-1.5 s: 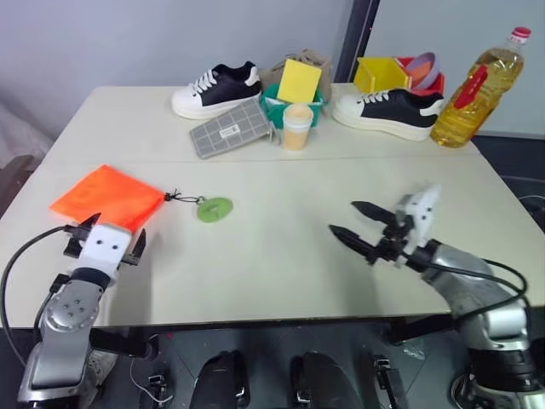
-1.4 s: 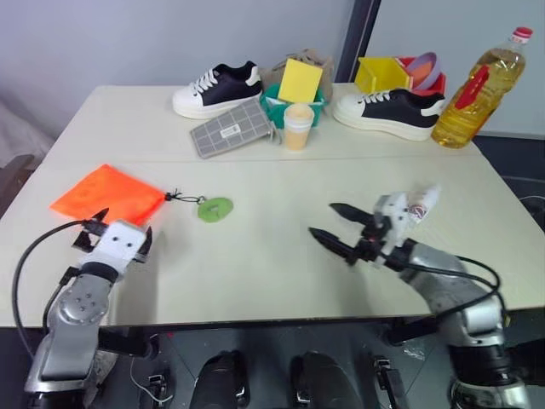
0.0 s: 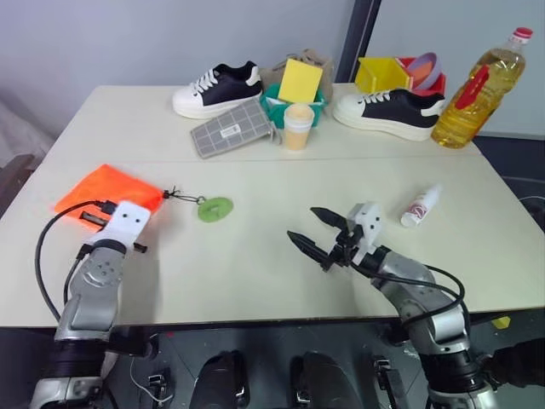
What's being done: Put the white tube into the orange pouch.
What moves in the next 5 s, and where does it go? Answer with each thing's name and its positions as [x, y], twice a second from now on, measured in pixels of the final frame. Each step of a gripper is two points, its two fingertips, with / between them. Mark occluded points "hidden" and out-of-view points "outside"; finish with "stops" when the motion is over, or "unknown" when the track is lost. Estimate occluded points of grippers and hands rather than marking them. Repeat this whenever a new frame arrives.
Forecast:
orange drawstring pouch: [111, 199] [156, 216] [187, 230] [185, 232] [186, 232] [186, 231] [186, 230] [186, 230] [202, 240] [205, 247] [206, 250]
white tube: [420, 206] [422, 207] [424, 208] [424, 208] [400, 214] [339, 228] [284, 240] [254, 242] [233, 240] [224, 247] [231, 255]
green ring charm: [215, 210] [231, 211] [242, 212] [242, 212] [242, 212] [242, 212] [243, 212] [243, 212] [242, 212] stops
left gripper: [133, 210]/[147, 215] [196, 222]/[202, 224] [221, 234]/[226, 235] [203, 239]/[209, 242] [210, 237]/[215, 240] [210, 232]/[215, 234] [212, 229]/[217, 230] [221, 230]/[226, 232] [242, 234]/[246, 237] [243, 245]/[247, 248] [235, 262]/[239, 265]
right gripper: [286, 231]/[309, 208] [309, 221]/[334, 200] [357, 212]/[386, 199] [403, 209]/[434, 207] [385, 216]/[408, 214] [330, 234]/[347, 226] [280, 249]/[292, 235] [250, 252]/[261, 236] [229, 249]/[239, 232] [227, 254]/[236, 234] [245, 259]/[256, 224]

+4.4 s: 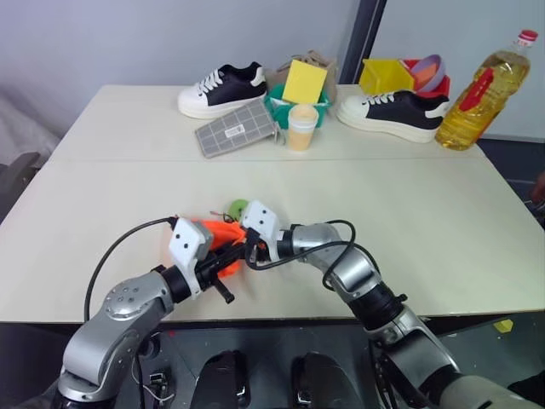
orange drawstring pouch: [204, 247] [208, 249] [199, 255] [194, 257] [195, 258] [203, 256] [210, 255] stops
white tube: [221, 246] [233, 252] [221, 265] [216, 268] [219, 266] [229, 260] [239, 253] [242, 252] stops
green ring charm: [241, 213] [242, 215] [235, 222] [231, 223] [236, 211] [253, 185] [269, 159] [268, 153] [264, 148] stops
left gripper: [244, 242]/[248, 245] [241, 257]/[245, 260] [210, 281]/[214, 283] [201, 273]/[214, 286] [197, 253]/[218, 269] [209, 230]/[232, 248] [221, 207]/[246, 226] [231, 195]/[261, 216] [241, 192]/[274, 212] [250, 190]/[284, 210] [253, 206]/[273, 217]
right gripper: [223, 251]/[232, 235] [244, 265]/[253, 228] [251, 237]/[268, 208] [239, 229]/[253, 212] [242, 216]/[246, 211] [260, 191]/[265, 186] [279, 165]/[284, 161] [278, 158]/[283, 154] [274, 153]/[280, 149] stops

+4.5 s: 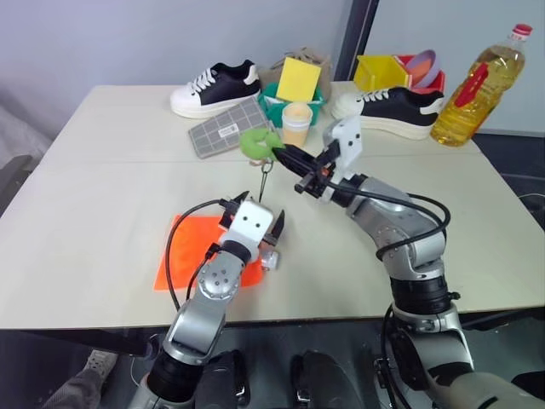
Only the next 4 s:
white tube: [244, 255] [244, 253] [244, 251] [244, 265] [251, 268] [251, 264] [249, 260] [246, 256] [225, 251]
green ring charm: [261, 144] [262, 146] [264, 148] [276, 155] [278, 171] [271, 207] [263, 213] [255, 218] [256, 219]
left gripper: [250, 190]/[284, 210] [253, 206]/[273, 217] [256, 222]/[262, 224] [255, 239]/[261, 246] [241, 230]/[266, 252] [214, 227]/[243, 246] [189, 222]/[218, 234] [163, 217]/[192, 223] [166, 220]/[195, 230]
right gripper: [272, 149]/[277, 145] [273, 151]/[278, 147] [274, 153]/[279, 148] [284, 157]/[290, 153] [279, 158]/[292, 149] [278, 192]/[292, 182] [279, 225]/[287, 218] [280, 258]/[282, 253] [258, 250]/[261, 246]

